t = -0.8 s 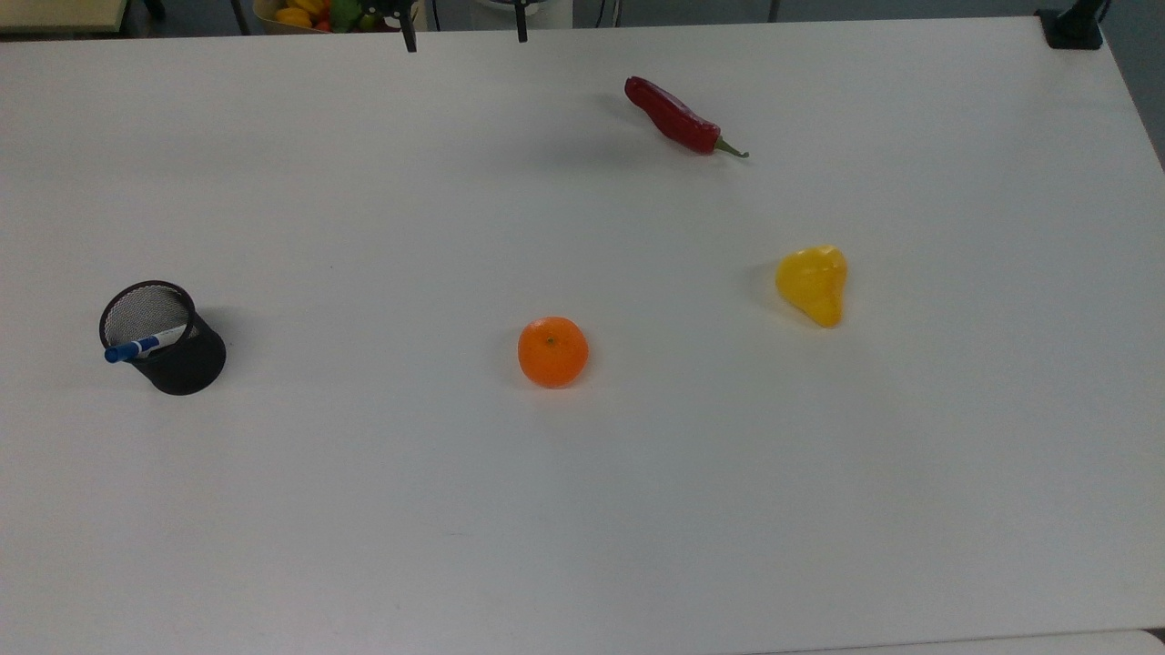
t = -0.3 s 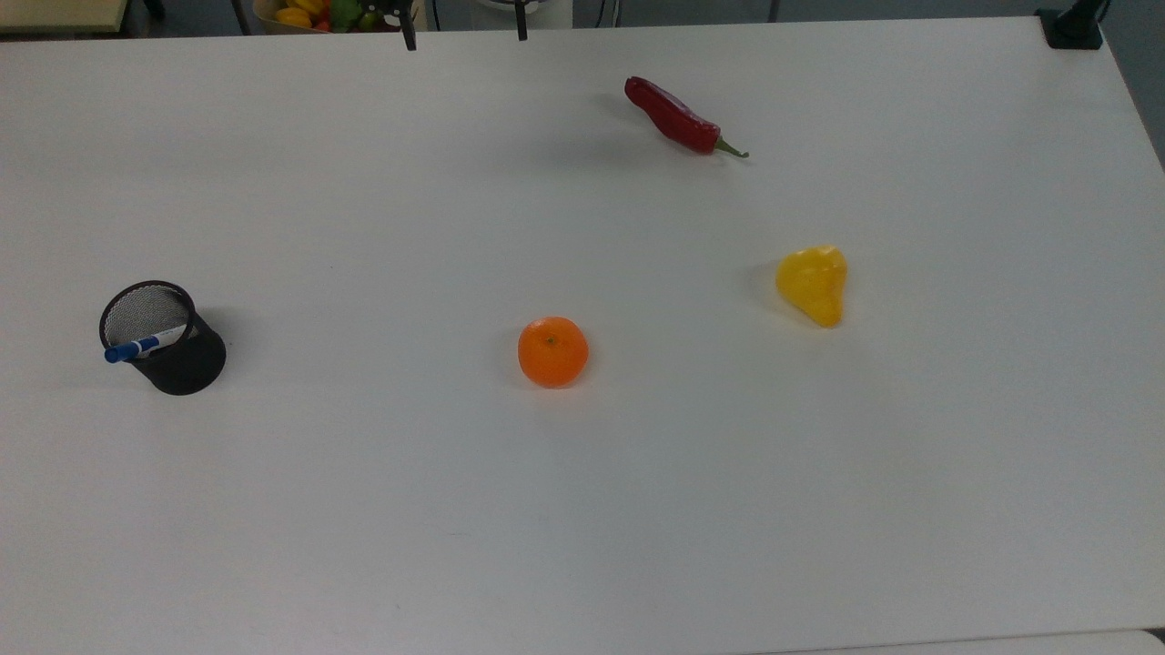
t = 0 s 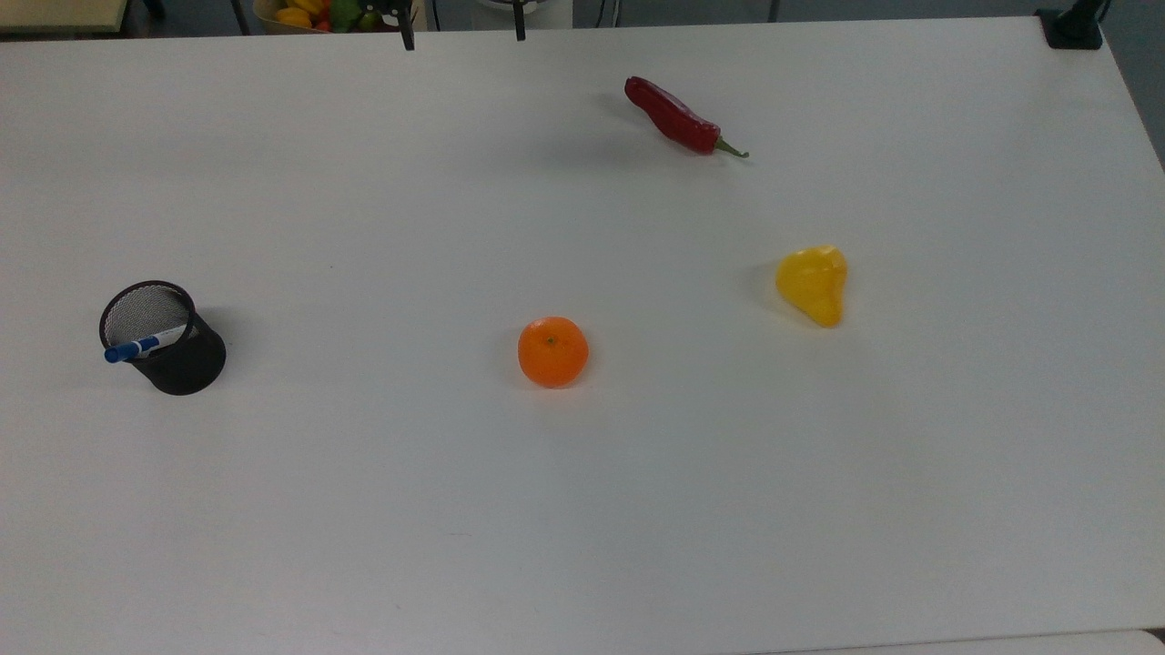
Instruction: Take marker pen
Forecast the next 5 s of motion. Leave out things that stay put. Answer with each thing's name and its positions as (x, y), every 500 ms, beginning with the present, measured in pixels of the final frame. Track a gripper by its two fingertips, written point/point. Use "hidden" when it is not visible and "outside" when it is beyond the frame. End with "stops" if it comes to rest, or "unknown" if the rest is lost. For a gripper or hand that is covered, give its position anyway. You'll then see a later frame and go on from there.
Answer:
gripper: (417, 48)/(517, 39) (387, 43)/(488, 37) (286, 24)/(392, 28) (170, 94)/(274, 110) (84, 185)/(179, 209) (63, 259)/(152, 287) (73, 315)/(153, 342) (81, 341)/(145, 363) (92, 351)/(140, 367) (94, 362)/(127, 374) (102, 367)/(117, 372)

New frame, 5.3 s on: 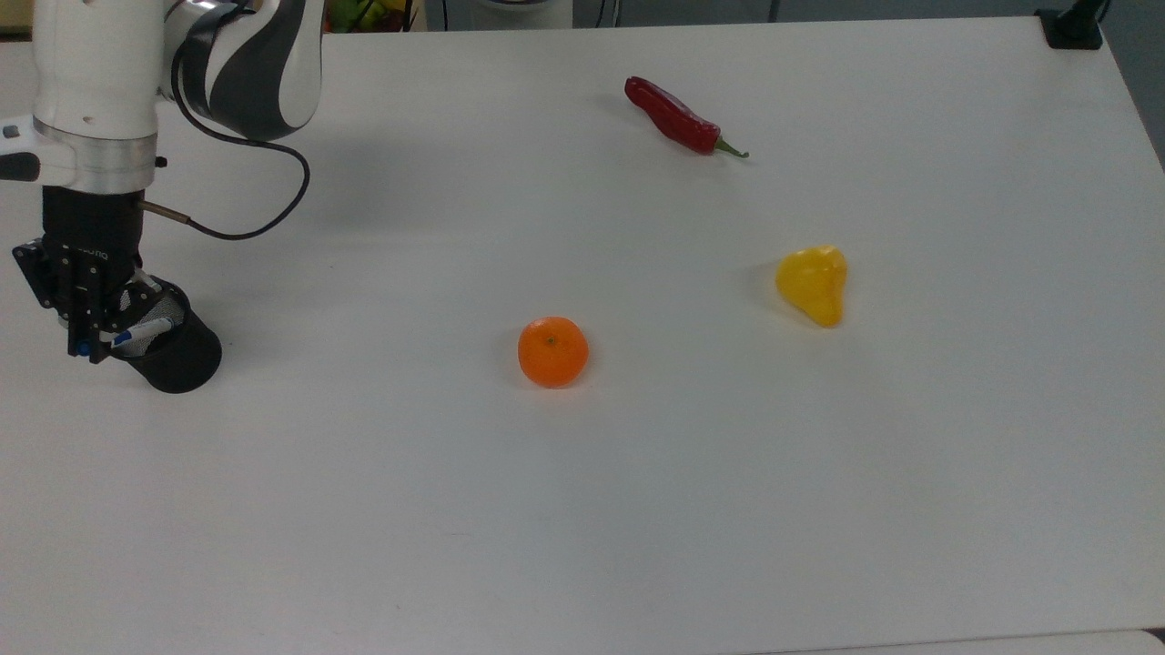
blue and white marker pen: (124, 337) (50, 291) (54, 199) (210, 145) (364, 136) (453, 165) (504, 214) (533, 242) (541, 249) stops
gripper: (79, 360)/(94, 366) outside outside/(4, 213) (186, 167)/(204, 171) (361, 167)/(378, 168) (476, 203)/(491, 202) (513, 280)/(527, 280) (535, 300)/(552, 299) (504, 297)/(579, 292) (448, 203)/(537, 202) (434, 49)/(528, 60)

